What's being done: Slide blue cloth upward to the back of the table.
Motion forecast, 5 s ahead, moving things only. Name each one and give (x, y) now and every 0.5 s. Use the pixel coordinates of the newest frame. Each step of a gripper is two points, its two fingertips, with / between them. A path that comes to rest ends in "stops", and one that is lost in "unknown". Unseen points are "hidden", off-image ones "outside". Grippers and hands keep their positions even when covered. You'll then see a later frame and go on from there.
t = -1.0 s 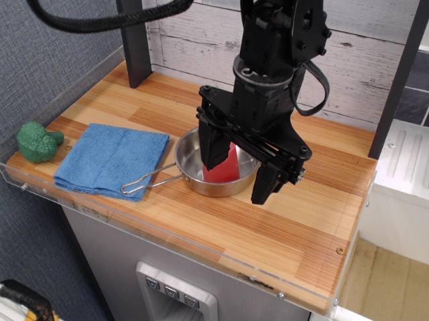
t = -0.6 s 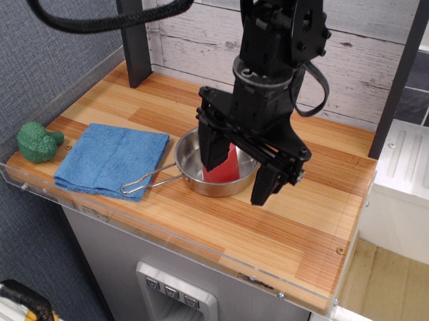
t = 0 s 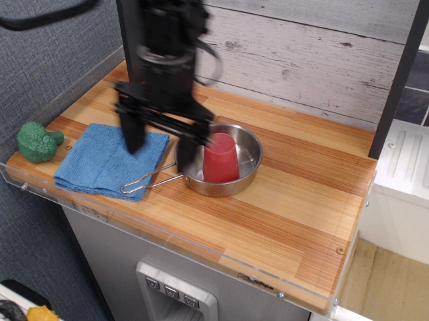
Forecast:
blue cloth: (112, 160) (112, 160) (112, 160) (114, 158) (125, 144) (137, 130) (150, 116) (158, 112) (168, 109) (171, 109) (180, 112)
black robot gripper: (133, 152)/(183, 170) (89, 153)/(110, 158) (88, 167)/(97, 168) (99, 171)/(106, 173) (109, 156)/(116, 157) (120, 140)/(127, 141) (133, 124)/(139, 125) (142, 119)/(148, 120) (151, 116)/(158, 117) (154, 117)/(163, 119) (164, 118)/(186, 124)

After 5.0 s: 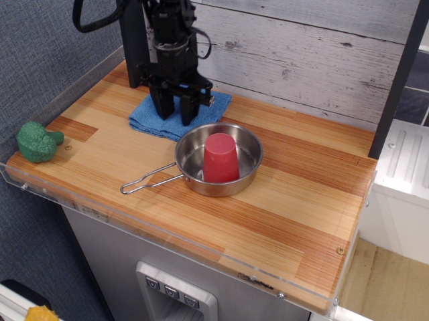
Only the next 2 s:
black robot gripper: (164, 118)/(186, 124) (152, 93)/(190, 104) (135, 84)/(179, 94) (109, 99)/(153, 115) (40, 116)/(92, 130)

